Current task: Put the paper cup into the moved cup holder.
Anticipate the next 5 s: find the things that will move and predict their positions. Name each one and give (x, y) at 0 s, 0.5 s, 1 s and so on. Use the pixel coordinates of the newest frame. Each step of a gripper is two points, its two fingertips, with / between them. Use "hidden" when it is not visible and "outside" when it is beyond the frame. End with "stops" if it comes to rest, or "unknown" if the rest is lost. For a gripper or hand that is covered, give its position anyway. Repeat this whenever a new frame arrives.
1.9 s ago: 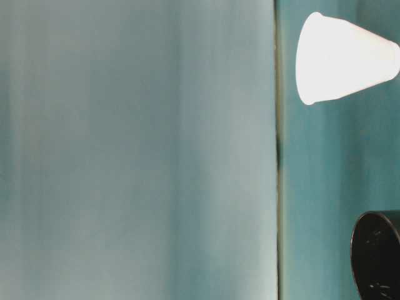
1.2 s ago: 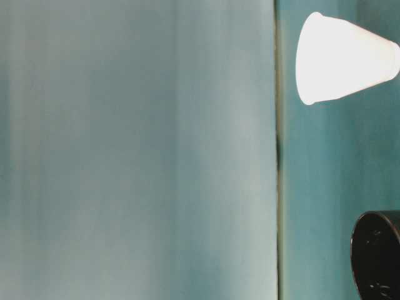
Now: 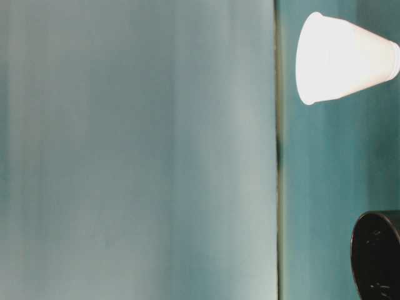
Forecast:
black cup holder with handle: (389, 261) (389, 261) (389, 261) (389, 261) (389, 261) (389, 261) (387, 258) (366, 227) (330, 152) (361, 138) (365, 135)
left gripper: outside outside outside outside outside outside outside outside (321, 201)/(331, 205) (356, 184)/(368, 188) (361, 181)/(373, 185)

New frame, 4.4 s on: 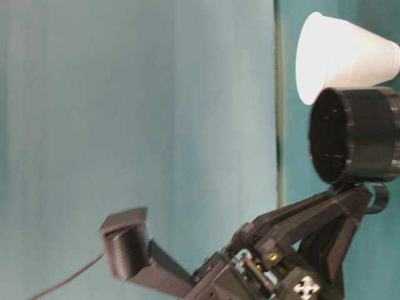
black cup holder with handle: (361, 138) (364, 135) (368, 133) (371, 130) stops
left gripper: (355, 185)/(367, 189) (360, 182)/(372, 185) (364, 179)/(377, 182) (369, 176)/(382, 179) (360, 178)/(382, 182) (350, 180)/(381, 184) (326, 210)/(357, 220) (300, 247)/(328, 264) (301, 274)/(324, 292) (301, 285)/(324, 299) (301, 288)/(325, 299)
right gripper: outside outside outside outside outside outside outside (228, 0)/(224, 0) (245, 38)/(241, 24) (296, 55)/(290, 40) (331, 57)/(326, 48)

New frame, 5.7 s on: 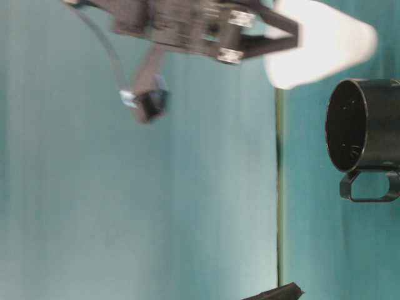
white paper cup: (315, 43) (200, 49) (232, 110) (263, 115) (294, 121) (317, 124) (328, 125) (339, 126) (343, 127) stops
right gripper: (308, 39)/(306, 35) (185, 43)/(184, 38) (214, 97)/(212, 92) (249, 105)/(247, 100) (284, 112)/(283, 107) (307, 118)/(305, 111) (311, 122)/(307, 107) (315, 126)/(309, 104) (314, 128)/(309, 103) (298, 119)/(295, 96) (261, 94)/(261, 77)

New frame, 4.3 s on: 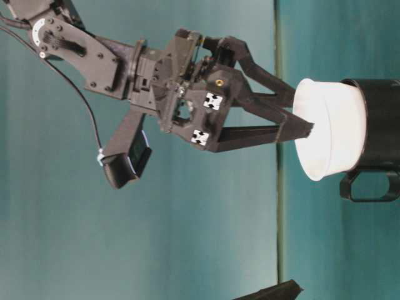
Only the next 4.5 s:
right gripper: (312, 129)/(308, 104) (275, 103)/(274, 84) (238, 78)/(241, 65) (202, 53)/(207, 45) stops

